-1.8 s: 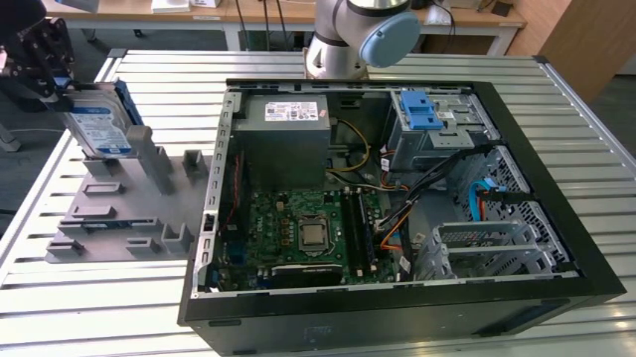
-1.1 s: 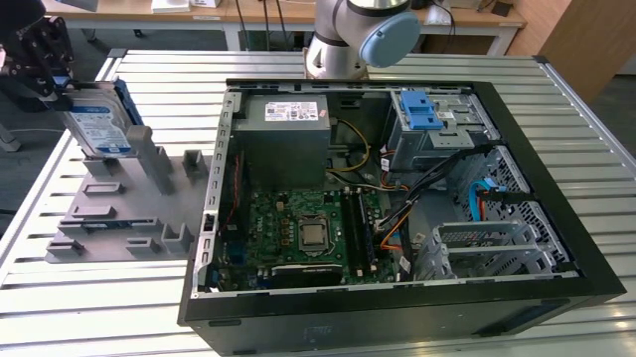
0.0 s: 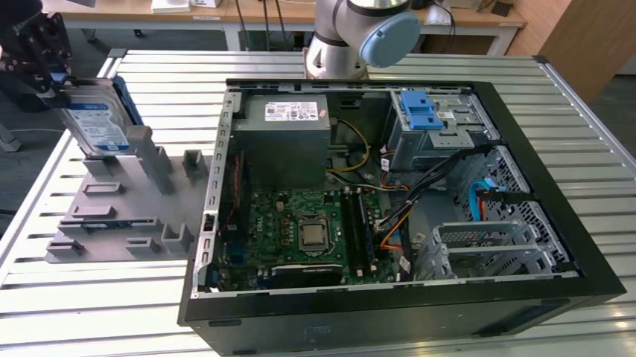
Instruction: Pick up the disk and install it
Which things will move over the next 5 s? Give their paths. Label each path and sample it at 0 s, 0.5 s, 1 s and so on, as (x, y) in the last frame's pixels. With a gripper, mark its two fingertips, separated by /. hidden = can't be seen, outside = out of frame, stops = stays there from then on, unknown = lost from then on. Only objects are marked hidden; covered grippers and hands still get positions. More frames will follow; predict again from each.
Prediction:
gripper: (71, 98)/(62, 110) (70, 97)/(61, 109) (69, 95)/(60, 107) (68, 94)/(59, 106) (67, 93)/(59, 105) (67, 92)/(58, 104) (66, 91)/(57, 103) stops

